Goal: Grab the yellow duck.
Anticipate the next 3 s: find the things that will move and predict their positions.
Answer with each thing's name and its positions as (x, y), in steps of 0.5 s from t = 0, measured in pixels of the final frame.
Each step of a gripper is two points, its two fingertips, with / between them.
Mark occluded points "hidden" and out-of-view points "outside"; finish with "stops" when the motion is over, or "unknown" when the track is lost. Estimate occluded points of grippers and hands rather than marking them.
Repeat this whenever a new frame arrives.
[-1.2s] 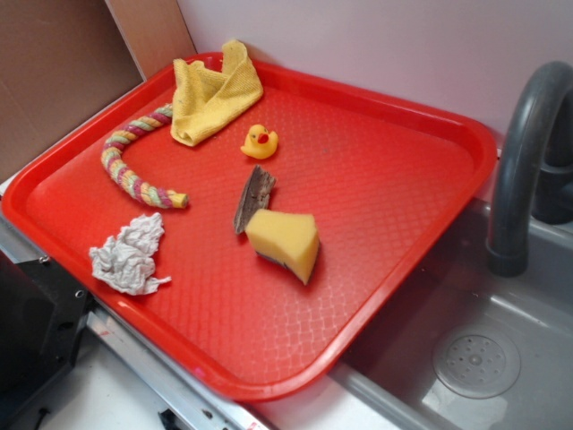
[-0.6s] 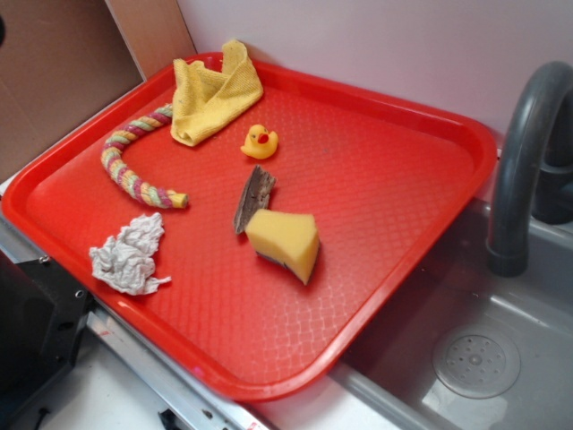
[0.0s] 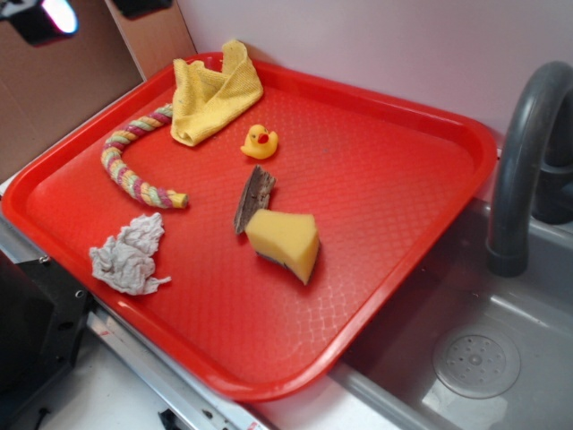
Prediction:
yellow rubber duck: (260, 142) (260, 142) (260, 142) (258, 143) (268, 144) (240, 111) (165, 18)
robot's right gripper: (81, 32)/(156, 8) (182, 84)/(253, 67) (215, 114)/(280, 105) (232, 147)/(294, 142) (249, 150)/(294, 145) (226, 132)/(271, 128) (162, 23)/(209, 15)

